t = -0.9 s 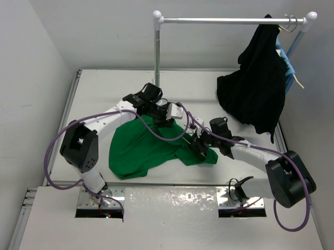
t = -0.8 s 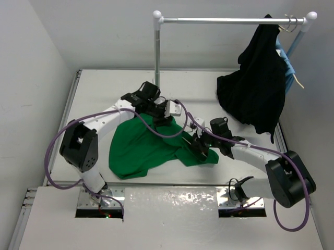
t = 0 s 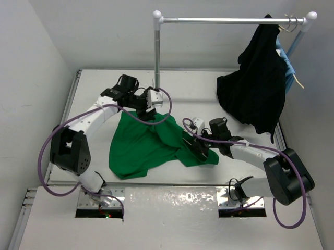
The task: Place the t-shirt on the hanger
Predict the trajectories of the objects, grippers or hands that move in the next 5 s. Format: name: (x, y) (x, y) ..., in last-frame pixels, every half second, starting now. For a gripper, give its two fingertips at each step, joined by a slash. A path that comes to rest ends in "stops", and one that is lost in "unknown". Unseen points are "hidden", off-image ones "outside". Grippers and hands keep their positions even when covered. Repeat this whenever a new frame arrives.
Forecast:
green t-shirt: (153, 146) (153, 146) (153, 146) (153, 144) (154, 144) (159, 142) (166, 138) (175, 133) (193, 116) (205, 109) (209, 103)
cream hanger with metal hook: (188, 140) (188, 140) (188, 140) (188, 136) (190, 135) (194, 129) (201, 116) (212, 105) (222, 80) (225, 74) (230, 66)
robot's left gripper: (154, 105)/(156, 119) (152, 117)/(155, 128) (155, 123)/(155, 124) (140, 108)/(141, 109) (140, 110)/(141, 111) (145, 108)/(149, 115) (140, 98)/(146, 106) (140, 98)/(146, 106) (139, 99)/(145, 108) (139, 102)/(144, 111) (139, 102)/(144, 111)
robot's right gripper: (191, 148)/(191, 147) (192, 148)/(192, 148) (192, 147)/(192, 147) (192, 146)/(192, 146) (192, 144)/(192, 144) (194, 142)/(195, 141) (202, 128)/(202, 128) (213, 116)/(213, 116) (223, 85)/(223, 85) (225, 82)/(225, 82) (232, 76)/(232, 76)

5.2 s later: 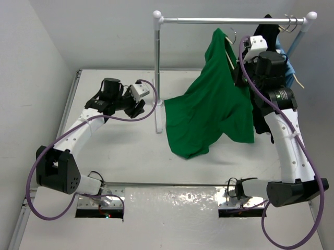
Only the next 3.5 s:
green t-shirt: (212, 101) (220, 87) (226, 89) (231, 89) (233, 89) stops
cream hanger with metal hook: (233, 62) (242, 50) (251, 48) (255, 49) (255, 52) stops
robot's left gripper: (139, 102)/(144, 111) (139, 103)/(144, 111) (138, 104)/(143, 113) (138, 106)/(143, 114) (137, 105)/(142, 114) (127, 114)/(133, 120) (119, 118)/(127, 122) (117, 122)/(126, 125)
robot's right gripper: (234, 72)/(234, 72) (242, 60)/(243, 60) (254, 60)/(255, 60) (251, 60)/(259, 61) (252, 57)/(272, 57) (197, 118)/(212, 109) (201, 142)/(216, 134) (205, 141)/(220, 134)

